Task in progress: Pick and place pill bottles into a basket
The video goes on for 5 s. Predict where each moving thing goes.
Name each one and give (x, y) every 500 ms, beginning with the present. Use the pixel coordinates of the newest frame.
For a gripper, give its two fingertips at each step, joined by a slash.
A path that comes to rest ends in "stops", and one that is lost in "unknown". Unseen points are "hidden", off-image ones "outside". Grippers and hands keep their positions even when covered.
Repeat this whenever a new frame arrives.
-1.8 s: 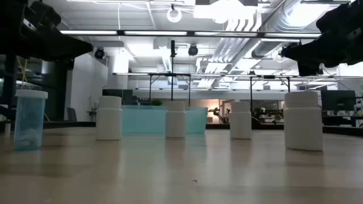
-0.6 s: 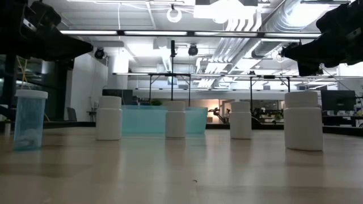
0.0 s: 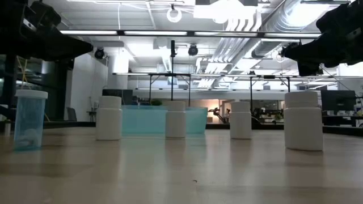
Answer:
robot's right gripper: (285, 56)/(285, 56) (285, 56)/(285, 56) (285, 56)/(285, 56) (281, 56)/(281, 56) (278, 49)/(278, 50) (276, 50)/(276, 50) (270, 24)/(271, 32) (246, 33)/(252, 40) (240, 74)/(247, 75) (235, 99)/(243, 99) (236, 113)/(245, 111)

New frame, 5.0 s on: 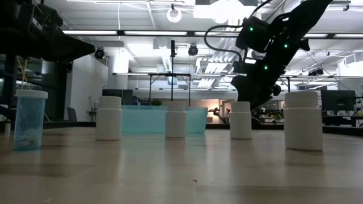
yellow translucent pill bottle: hidden hidden hidden hidden hidden hidden hidden hidden (201, 79) (198, 93) (196, 106)
robot's right gripper: (236, 113)/(245, 111) (242, 118)/(250, 114) (241, 119)/(250, 117) (241, 119)/(250, 118) (243, 119)/(249, 119) (244, 119)/(247, 119) (236, 115)/(239, 115) (210, 88)/(213, 90) (197, 70)/(200, 72) (187, 97)/(191, 99) (191, 105)/(194, 105)

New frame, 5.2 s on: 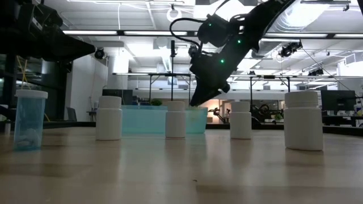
yellow translucent pill bottle: (195, 112) (195, 115) (195, 118) (195, 121) stops
robot's right gripper: (192, 104)/(195, 104) (190, 101)/(193, 102) (193, 104)/(196, 104) (192, 103)/(197, 104) (187, 80)/(192, 84) (222, 73)/(222, 77) (239, 77)/(236, 83) (240, 97)/(237, 100) (236, 105)/(234, 108) (237, 109)/(235, 111) (236, 109)/(235, 111)

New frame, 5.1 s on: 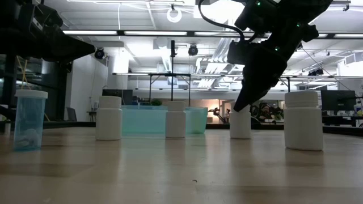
white pill bottle: (240, 120) (224, 107) (199, 79) (187, 70) (184, 90) (187, 107) (188, 113) hidden hidden hidden hidden
robot's right gripper: (236, 109)/(235, 111) (224, 101)/(227, 104) (190, 57)/(194, 62) (184, 52)/(189, 56) (181, 82)/(186, 84) (183, 100)/(188, 101) (184, 105)/(190, 106) (181, 88)/(188, 91) (208, 53)/(210, 61) (262, 20)/(251, 38) (309, 71)/(283, 84)

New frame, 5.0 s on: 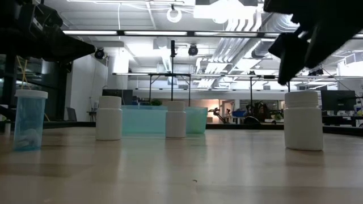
white pill bottle: (303, 121) (303, 121) (303, 121) (273, 103) (209, 70) (185, 67) (184, 80) (184, 96) (185, 108) hidden hidden
robot's right gripper: (307, 67)/(281, 81) (313, 103)/(287, 108) (309, 105)/(290, 109) (290, 97)/(279, 102) (199, 49)/(201, 54) (184, 55)/(187, 57) (181, 72)/(184, 73) (182, 91)/(185, 91) (183, 106)/(187, 106) (184, 107)/(189, 107) (173, 69)/(178, 73)

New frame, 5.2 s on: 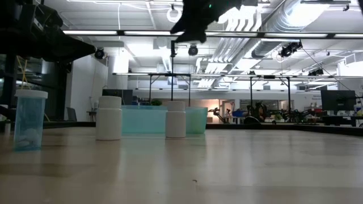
robot's left gripper: (95, 51)/(94, 48) (95, 51)/(94, 48) (95, 51)/(94, 48) (96, 49)/(95, 46) (98, 25)/(94, 11) outside outside (165, 31)/(168, 20) (151, 66)/(153, 50) (131, 93)/(125, 78) (119, 103)/(107, 87)
robot's right gripper: (171, 33)/(175, 41) (211, 21)/(215, 34) (260, 22)/(258, 36) (269, 46)/(267, 54) (269, 47)/(267, 56) (271, 43)/(268, 49) (278, 35)/(278, 35) (276, 44)/(274, 47) (276, 46)/(274, 52) (276, 52)/(274, 57) (276, 54)/(274, 59)

